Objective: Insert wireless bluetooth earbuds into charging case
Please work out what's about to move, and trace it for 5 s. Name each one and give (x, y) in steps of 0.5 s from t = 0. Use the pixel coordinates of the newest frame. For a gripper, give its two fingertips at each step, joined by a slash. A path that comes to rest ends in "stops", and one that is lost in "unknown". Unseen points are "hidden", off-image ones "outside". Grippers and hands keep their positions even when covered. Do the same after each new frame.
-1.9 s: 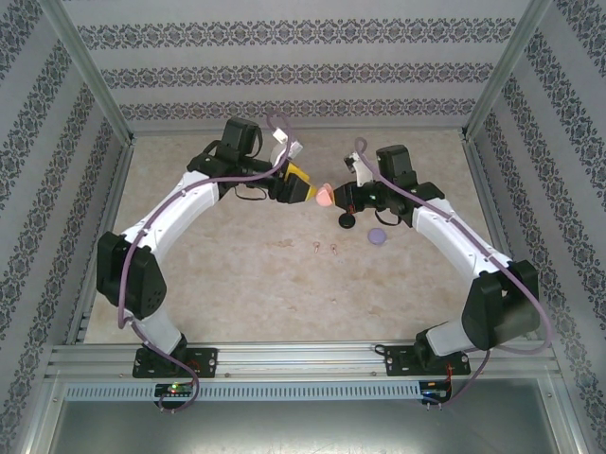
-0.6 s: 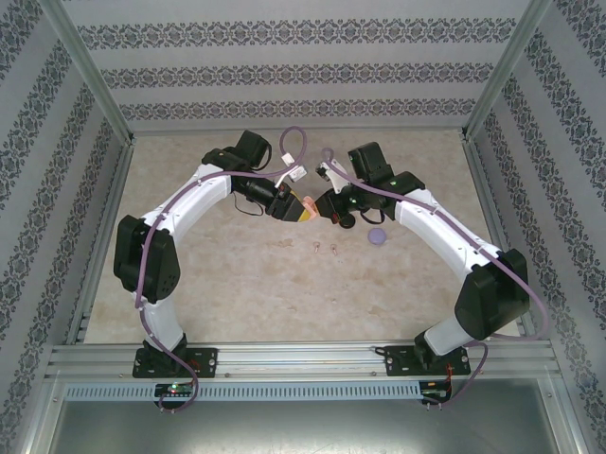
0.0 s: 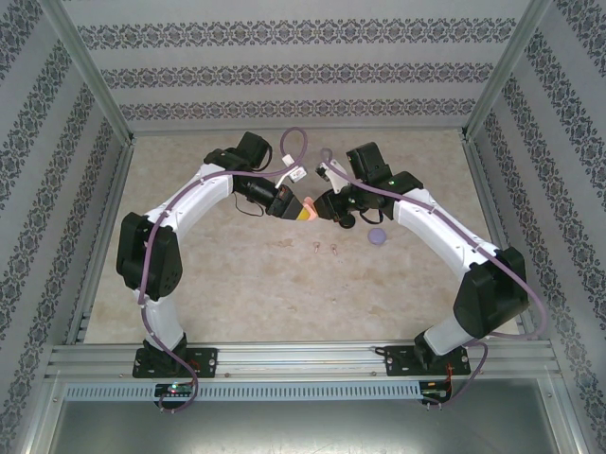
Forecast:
pink round charging case: (310, 209) (286, 193) (271, 172) (259, 171) (257, 166) (255, 160) (255, 160) (256, 161) (269, 171) (283, 177) (294, 174)
robot's left gripper: (309, 214)/(309, 215) (288, 197)/(289, 198) (274, 178)/(277, 180) (262, 172)/(265, 174) (260, 164)/(263, 165) (259, 163)/(262, 165) (259, 164)/(262, 166) (259, 165)/(262, 166) (269, 173)/(272, 175) (293, 183)/(295, 187) (300, 178)/(303, 182)
robot's right gripper: (314, 207)/(318, 204) (332, 206)/(350, 201) (312, 232)/(331, 233) (310, 235)/(326, 238) (310, 240)/(323, 242) (309, 241)/(320, 242) (312, 241)/(320, 242) (312, 233)/(317, 233) (330, 185)/(335, 186) (323, 158)/(328, 157) (307, 167)/(312, 165)

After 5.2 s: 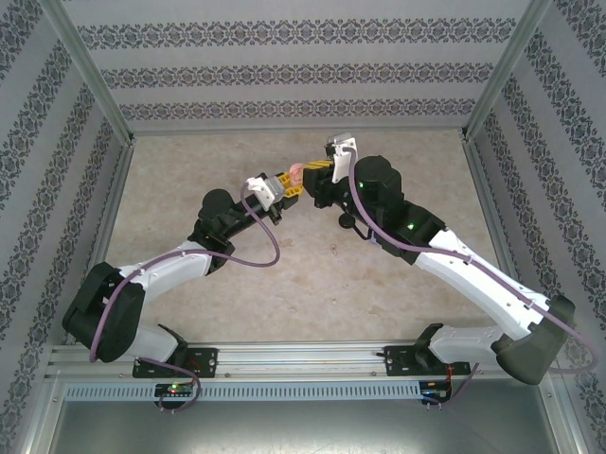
robot's right gripper: (304, 166)/(309, 164) (299, 165)/(304, 164) (299, 169)/(303, 168) (299, 169)/(302, 168) (293, 180)/(304, 175) (346, 154)/(369, 156) (333, 231)/(349, 233) (329, 242)/(341, 241) (328, 243)/(339, 242) stops

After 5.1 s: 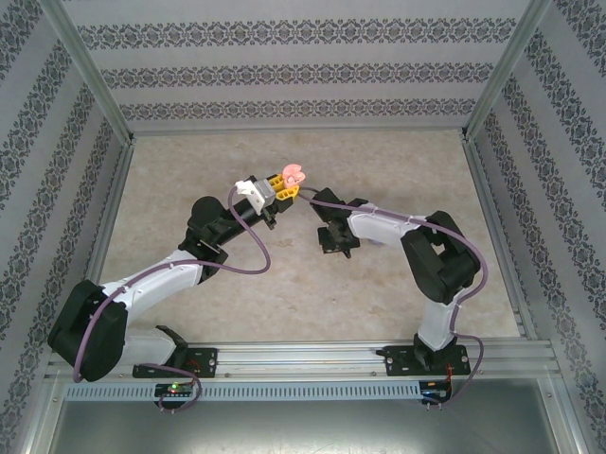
pink round charging case: (294, 175) (294, 176) (300, 175) (303, 176) (302, 176) (302, 176) (302, 177) (303, 178) (303, 176) (310, 183) (316, 197)
pink earbud: (291, 179) (292, 180) (298, 179) (301, 180) (300, 180) (300, 180) (301, 180) (301, 181) (301, 180) (307, 186) hidden
robot's left gripper: (295, 179)/(298, 184) (295, 180)/(298, 185) (300, 178)/(303, 183) (305, 181)/(307, 185) (305, 180)/(307, 185) (304, 180)/(307, 185) (305, 181)/(308, 186) (305, 182)/(308, 186) (305, 180)/(308, 185) (311, 187)/(313, 192) (318, 196)/(320, 201)
robot's right gripper: (332, 245)/(336, 244) (347, 201)/(352, 202) (336, 158)/(340, 159) (318, 156)/(322, 156) (311, 160)/(315, 160) (308, 163)/(312, 163) (308, 166)/(311, 166) (307, 172)/(310, 172) (311, 166)/(332, 167) (317, 141)/(321, 142) (313, 176)/(314, 176)

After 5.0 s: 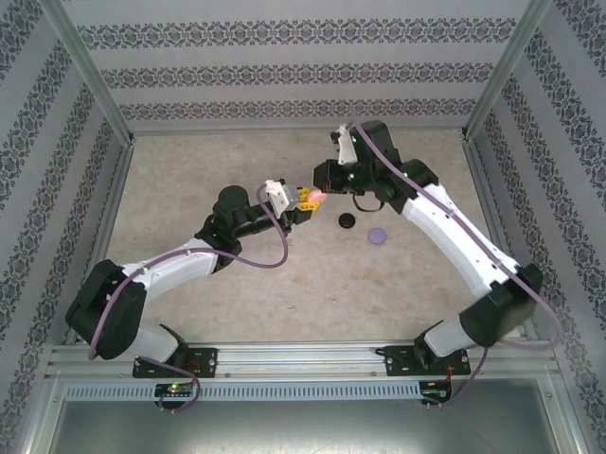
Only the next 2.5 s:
pink round charging case: (316, 197) (315, 211) (314, 219) hidden (311, 226) (311, 226)
robot's left gripper: (318, 196)/(320, 201) (320, 198)/(323, 200) (317, 230)/(320, 230) (300, 220)/(324, 220) (229, 174)/(264, 179) (179, 198)/(215, 200)
robot's right gripper: (313, 177)/(315, 177) (364, 193)/(376, 197) (370, 213)/(393, 219) (369, 204)/(402, 211) (400, 187)/(437, 195) (401, 200)/(436, 203)

